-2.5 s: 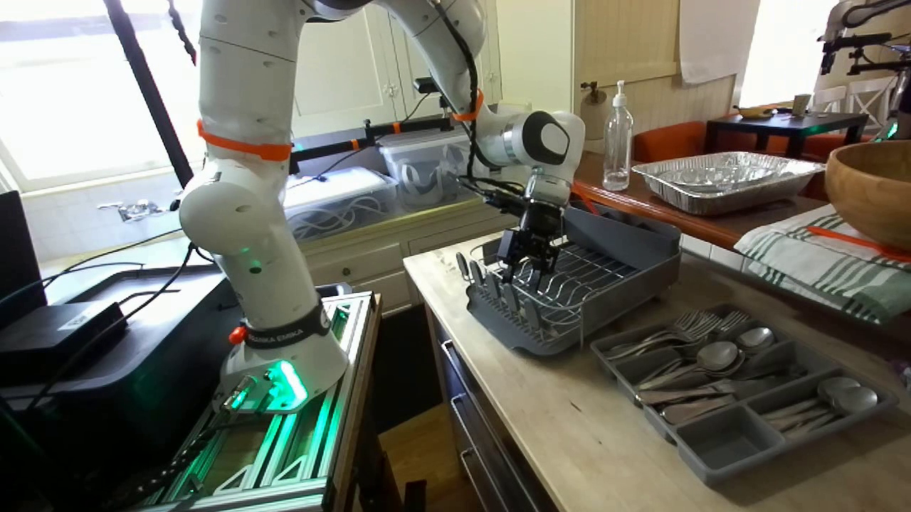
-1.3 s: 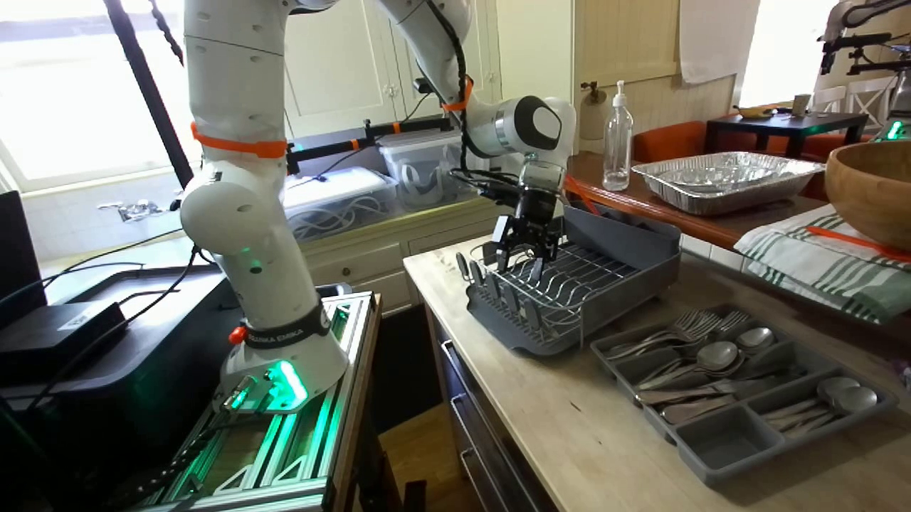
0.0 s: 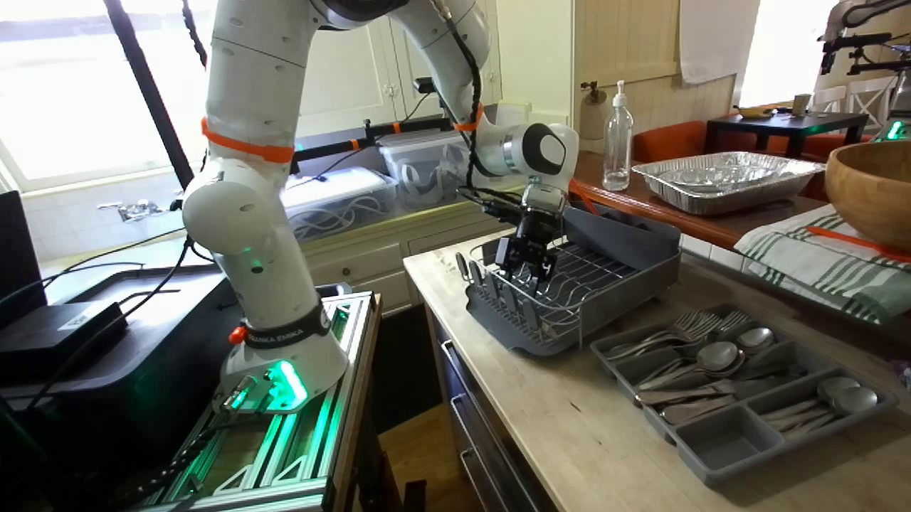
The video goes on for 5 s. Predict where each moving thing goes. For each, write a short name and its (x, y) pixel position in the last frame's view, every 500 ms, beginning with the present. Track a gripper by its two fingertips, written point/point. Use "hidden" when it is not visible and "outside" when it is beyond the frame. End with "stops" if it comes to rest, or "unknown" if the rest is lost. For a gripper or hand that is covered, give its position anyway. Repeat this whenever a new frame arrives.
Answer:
gripper: (507, 291)/(531, 298) (507, 292)/(531, 299) (509, 297)/(530, 303) (507, 303)/(523, 308) (507, 303)/(528, 309) (509, 302)/(535, 310) (511, 302)/(524, 307) (514, 281)/(542, 290) (515, 291)/(537, 298) (521, 296)/(540, 301) (526, 300)/(538, 304)

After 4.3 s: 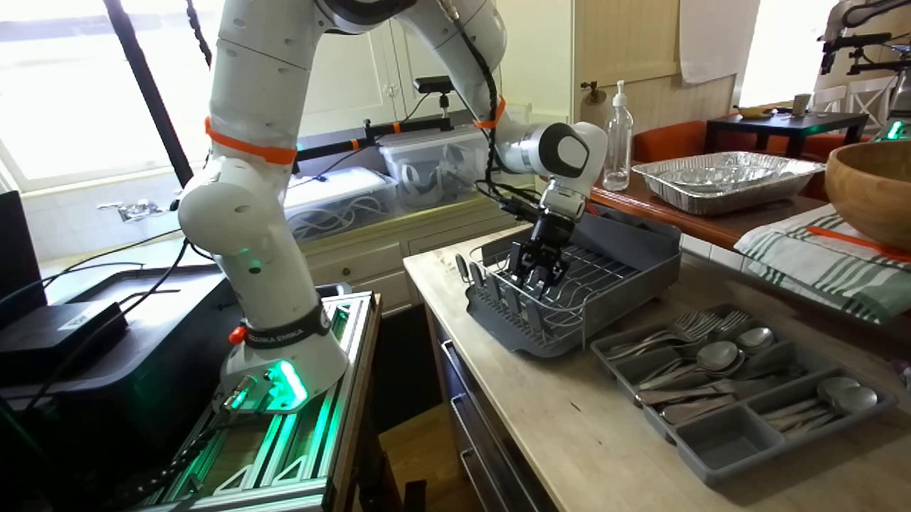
silver table knife: (530, 306) (530, 306) (530, 306) (530, 306) (529, 305) (530, 302) (536, 291) (534, 278) (532, 266) (528, 268) (523, 288)
gripper: (517, 297)/(535, 302) (524, 297)/(541, 302) (524, 302)/(538, 306) (515, 311)/(527, 315) (516, 312)/(522, 314) (519, 312)/(522, 313) (537, 295)/(538, 295) (550, 268)/(551, 268) (534, 255)/(535, 256) (525, 295)/(526, 295) (521, 306)/(522, 306)

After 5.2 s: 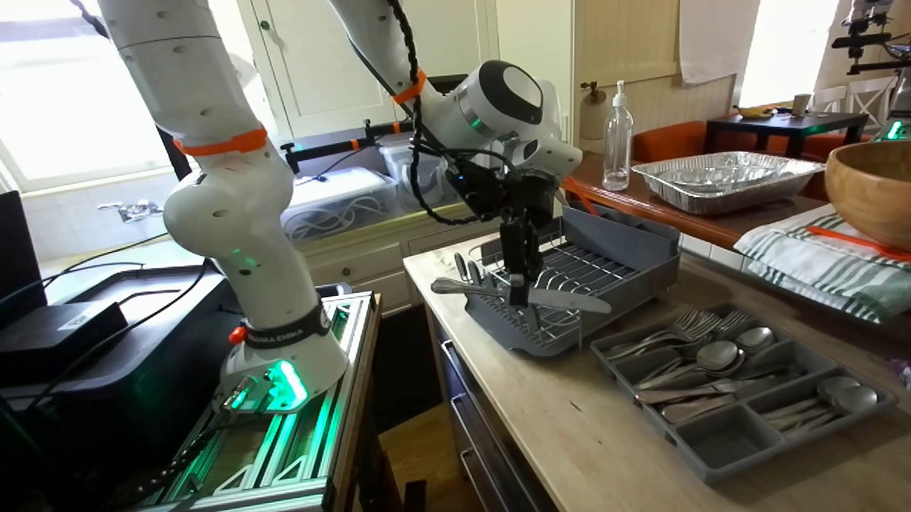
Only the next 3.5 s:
silver table knife: (521, 296) (545, 300) (624, 324) (673, 340) (681, 349) (691, 359) (705, 375) (715, 385)
gripper: (521, 306)/(522, 306) (543, 307)/(543, 308) (641, 342)/(641, 342) (683, 351)/(682, 350) (705, 362)/(703, 361) (695, 357)/(694, 356) (721, 383)/(719, 382) (721, 383)/(719, 382)

